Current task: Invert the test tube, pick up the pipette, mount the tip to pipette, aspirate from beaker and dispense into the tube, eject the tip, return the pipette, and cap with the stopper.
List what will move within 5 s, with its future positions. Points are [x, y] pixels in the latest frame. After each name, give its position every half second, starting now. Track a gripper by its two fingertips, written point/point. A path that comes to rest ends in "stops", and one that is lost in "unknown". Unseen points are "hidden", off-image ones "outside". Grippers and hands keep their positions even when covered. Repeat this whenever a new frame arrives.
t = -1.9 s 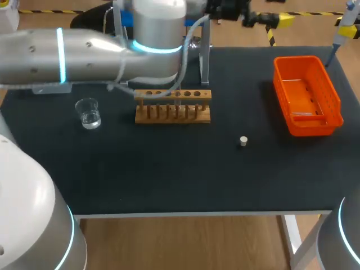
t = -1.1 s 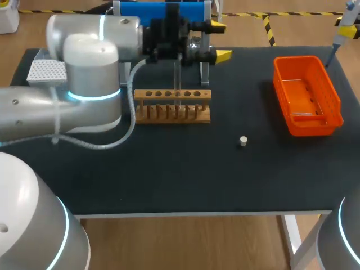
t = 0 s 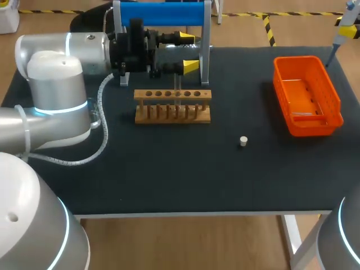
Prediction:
white and blue pipette: [344, 31] [344, 31] [316, 40] [286, 49] [251, 56] [221, 63] [204, 63] [194, 63] [192, 62] stops
robot's left gripper: [195, 39]/[199, 61] [195, 39]/[199, 61] [195, 39]/[199, 61] [195, 39]/[199, 61] [195, 39]/[199, 61] [195, 39]/[199, 61] [195, 39]/[199, 61] [195, 40]/[198, 60] [196, 44]/[198, 55] stops
robot's right gripper: [337, 29]/[334, 23] [337, 29]/[334, 23] [316, 36]/[313, 31] [274, 54]/[272, 48] [240, 63]/[237, 57] [211, 68]/[208, 62] [193, 70]/[190, 64] [182, 69]/[181, 62] [181, 67]/[179, 61] [181, 67]/[180, 61] [182, 70]/[179, 58]

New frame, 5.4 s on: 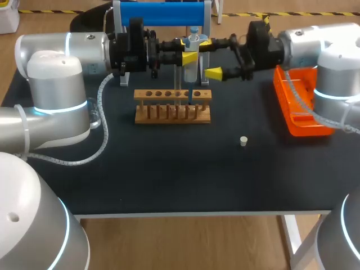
white and blue pipette: [191, 62] [191, 62] [191, 62] [191, 62] [191, 62] [181, 60] [154, 54] [130, 46] [122, 36] [124, 32] [129, 28]
robot's left gripper: [196, 47]/[197, 53] [196, 47]/[197, 53] [196, 47]/[197, 53] [196, 47]/[197, 53] [196, 47]/[197, 53] [196, 47]/[197, 53] [165, 39]/[168, 44] [128, 30]/[132, 34] [118, 20]/[124, 23] [122, 17]/[128, 19] [126, 9]/[133, 11]
robot's right gripper: [204, 72]/[197, 50] [214, 52]/[216, 33] [198, 40]/[204, 22] [188, 31]/[195, 14] [184, 29]/[191, 12] stops

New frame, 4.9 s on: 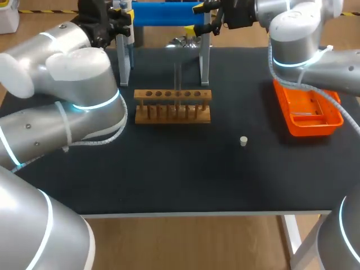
white and blue pipette: [128, 29] [132, 26] [133, 26] [135, 26] [136, 28] stops
robot's left gripper: [125, 10]/[132, 12] [129, 6]/[136, 8] [129, 5]/[136, 6] [130, 6]/[137, 7] [130, 8]/[137, 8] [131, 8]/[138, 8] [131, 10]/[138, 10] [131, 12]/[138, 12] [127, 9]/[145, 9] outside outside/[162, 1]

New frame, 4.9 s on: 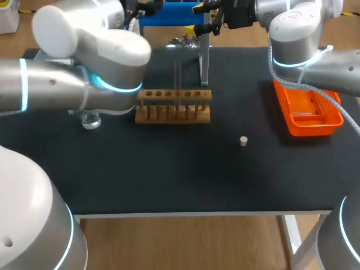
robot's left gripper: outside [147, 6]/[168, 20] [160, 29]/[169, 48] [169, 42]/[170, 60] [175, 50]/[178, 67] [179, 59]/[184, 77] [182, 64]/[187, 81] [183, 67]/[189, 85] [186, 69]/[191, 87] stops

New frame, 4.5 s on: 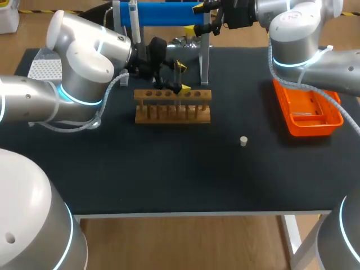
robot's right gripper: [184, 29]/[191, 12] [184, 29]/[191, 12] [203, 47]/[211, 29] [239, 91]/[248, 72] [255, 126]/[266, 107] [251, 147]/[263, 127] [243, 152]/[256, 134] [236, 148]/[248, 132] [236, 146]/[247, 133] [238, 143]/[245, 135] [236, 143]/[243, 135]

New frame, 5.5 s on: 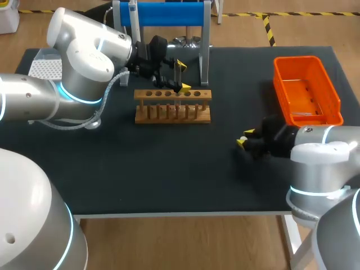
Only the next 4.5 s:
small white stopper: [244, 141] [244, 141] [244, 140] [237, 117] [229, 88] [216, 76] [202, 64] [190, 59] [183, 59] [180, 60]
robot's right gripper: [237, 142]/[243, 135] [238, 142]/[243, 136] [239, 141]/[242, 138] [234, 128]/[236, 125] [225, 89]/[226, 85] [210, 70]/[211, 66] [196, 62]/[196, 58] [186, 59]/[185, 55] [179, 59]/[178, 56] [176, 61]/[175, 57]

